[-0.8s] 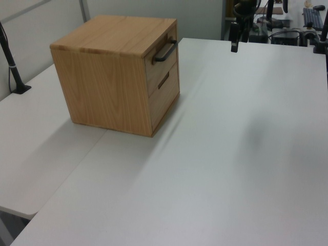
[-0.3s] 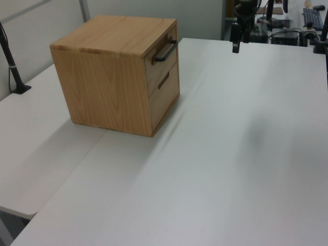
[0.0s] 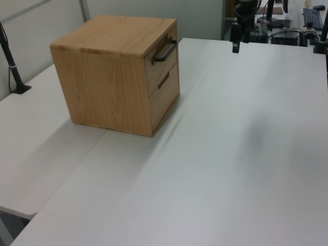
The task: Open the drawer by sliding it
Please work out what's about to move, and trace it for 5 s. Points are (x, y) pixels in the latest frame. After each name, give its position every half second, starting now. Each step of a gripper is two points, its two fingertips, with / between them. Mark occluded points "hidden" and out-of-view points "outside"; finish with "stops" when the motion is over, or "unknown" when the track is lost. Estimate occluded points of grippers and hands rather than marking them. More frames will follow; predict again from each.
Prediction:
wooden drawer with black handle: (126, 57) (126, 57) (126, 57) (126, 57) (126, 57) (126, 57) (130, 58) (143, 58) (161, 60) (177, 61) (186, 61)
gripper: (245, 44)/(235, 53) (234, 42)/(214, 44) (211, 44)/(189, 35) (184, 47)/(168, 35) (176, 50)/(165, 41) (172, 54)/(167, 49) (172, 53)/(169, 51) (189, 54)/(186, 52) (207, 55)/(204, 53) (224, 56)/(221, 53) (234, 57)/(230, 54)

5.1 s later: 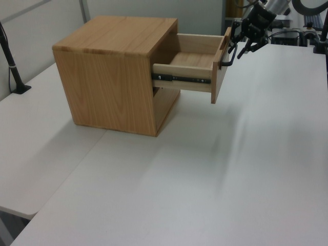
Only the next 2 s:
gripper: (235, 57)/(229, 53) (258, 55)/(236, 48) (266, 48)/(255, 55) (263, 36)/(256, 46) (255, 37)/(247, 47)

